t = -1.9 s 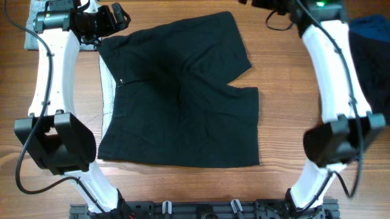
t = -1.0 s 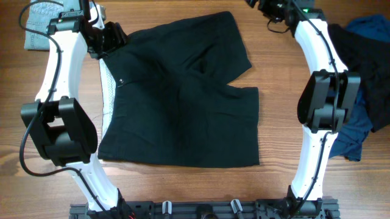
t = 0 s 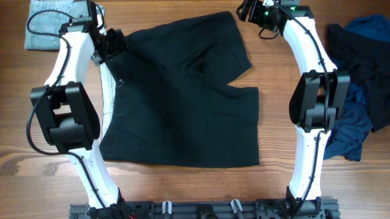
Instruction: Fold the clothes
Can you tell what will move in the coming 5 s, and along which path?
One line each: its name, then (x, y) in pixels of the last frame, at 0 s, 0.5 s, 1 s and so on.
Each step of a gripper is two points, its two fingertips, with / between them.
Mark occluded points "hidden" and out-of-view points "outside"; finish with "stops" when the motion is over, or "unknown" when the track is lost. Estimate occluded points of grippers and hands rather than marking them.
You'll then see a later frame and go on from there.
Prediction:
robot's left gripper: (106, 57)/(125, 46) (86, 57)/(108, 41) (89, 60)/(110, 45) (85, 62)/(105, 46) (83, 59)/(103, 43) (76, 52)/(101, 34) (86, 95)/(112, 75) (99, 120)/(122, 98) (99, 104)/(120, 81) (99, 102)/(120, 79) (100, 99)/(121, 76)
robot's right gripper: (238, 12)/(260, 19) (235, 15)/(256, 22) (225, 14)/(246, 19) (225, 18)/(247, 24) (234, 19)/(257, 26) (257, 34)/(287, 42) (261, 64)/(291, 80) (261, 123)/(288, 147) (247, 143)/(266, 171) (249, 154)/(263, 178) (252, 152)/(264, 172)

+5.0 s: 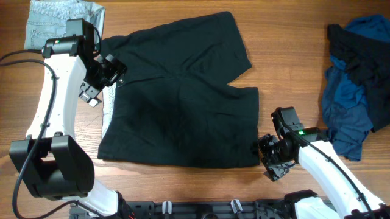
robot's left gripper: (100, 99)/(121, 76) (101, 99)/(121, 76) (98, 109)/(119, 85) (91, 128)/(110, 100) (113, 162)/(119, 131) (124, 174)/(129, 143) (119, 163)/(123, 135) (119, 160)/(123, 135) (121, 157)/(123, 148) (122, 155)/(122, 155) (119, 150)/(119, 150)
robot's right gripper: (252, 152)/(264, 172) (249, 156)/(258, 172) (250, 157)/(253, 164) (249, 158)/(252, 164) (248, 158)/(251, 164) (248, 158)/(251, 164) (248, 157)/(251, 164) (247, 156)/(250, 163) (248, 158)/(248, 160) (247, 157)/(248, 157) (253, 137)/(253, 137)

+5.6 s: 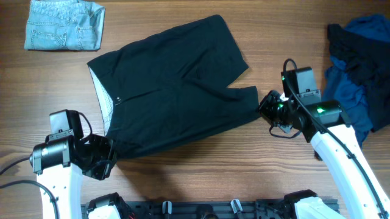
black shorts: (173, 91) (173, 85) (174, 79) (174, 75) (174, 73) stops
robot's left gripper: (116, 156)/(116, 156) (107, 133)/(107, 133) (102, 113)/(102, 113) (97, 89)/(97, 89) (96, 75)/(96, 75) (91, 84)/(95, 74) (87, 85)/(94, 66) (78, 82)/(93, 58) (98, 87)/(116, 66) (110, 74)/(116, 69) (123, 57)/(124, 57)
robot's right gripper: (262, 109)/(262, 109) (257, 71)/(257, 71) (246, 45)/(247, 45) (240, 32)/(240, 32) (236, 24)/(236, 24) (233, 28)/(234, 29) (224, 18)/(246, 28) (224, 6)/(249, 12) (217, 20)/(240, 27) (215, 29)/(236, 32) (218, 10)/(218, 10)

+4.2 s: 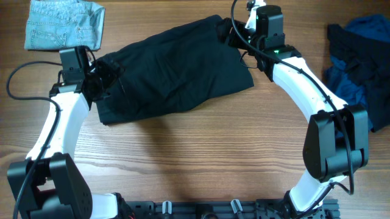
robot's left gripper: (100, 85)/(119, 65) (116, 75)/(116, 75) (136, 58)/(138, 57) (134, 72)/(160, 63) (143, 68)/(152, 65) (147, 81)/(147, 81) (147, 87)/(147, 87) (147, 88)/(147, 88) (147, 89)/(147, 89) (142, 79)/(142, 79) (143, 66)/(145, 65)
robot's right gripper: (217, 26)/(240, 31) (224, 30)/(227, 31) (205, 7)/(205, 7) (206, 21)/(207, 21) (201, 49)/(201, 49) (209, 51)/(209, 51) (212, 53)/(212, 53) (217, 60)/(217, 60) (221, 67)/(222, 67) (231, 83)/(231, 83) (237, 70)/(237, 70)

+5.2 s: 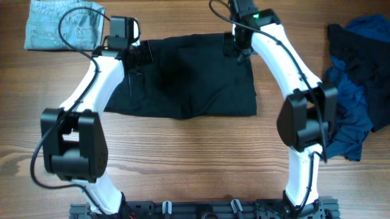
black shorts: (179, 77) (179, 77) (172, 76) (157, 75) stops
robot's left gripper: (141, 52)/(146, 51) (154, 62)/(154, 62) (132, 68)/(133, 67) (113, 69)/(121, 66) (114, 61)/(130, 56) (132, 98)/(143, 96) (143, 102)/(143, 102) (132, 111)/(132, 111) (111, 116)/(111, 116) (87, 79)/(109, 69) (69, 85)/(96, 69)
robot's right gripper: (230, 48)/(231, 48) (201, 47)/(201, 47) (215, 56)/(215, 56) (223, 64)/(223, 64) (232, 41)/(232, 41) (197, 70)/(197, 70) (201, 91)/(201, 91) (221, 94)/(221, 94) (243, 86)/(243, 86) (227, 69)/(248, 69) (218, 57)/(239, 55)

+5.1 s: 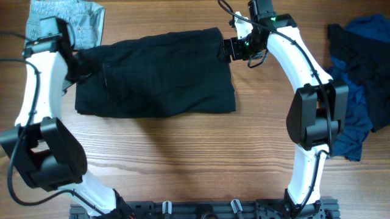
black shorts: (158, 75) (158, 75) (158, 75) (156, 76) (158, 77) (182, 79) (185, 75) (170, 76) (173, 75) (185, 73) (190, 72)
robot's left gripper: (66, 88)/(92, 72) (57, 93)/(82, 74) (57, 92)/(82, 74) (57, 92)/(82, 74) (57, 92)/(82, 74) (57, 92)/(82, 74) (57, 92)/(82, 74) (57, 92)/(82, 74) (58, 93)/(83, 75) (77, 88)/(100, 70) (106, 77)/(129, 63)
robot's right gripper: (218, 58)/(239, 55) (218, 67)/(237, 64) (217, 73)/(236, 70) (210, 78)/(225, 75) (219, 80)/(219, 80) (250, 83)/(251, 83) (244, 49)/(245, 49) (193, 57)/(193, 57) (198, 61)/(198, 61) (237, 47)/(248, 47) (237, 38)/(261, 38)

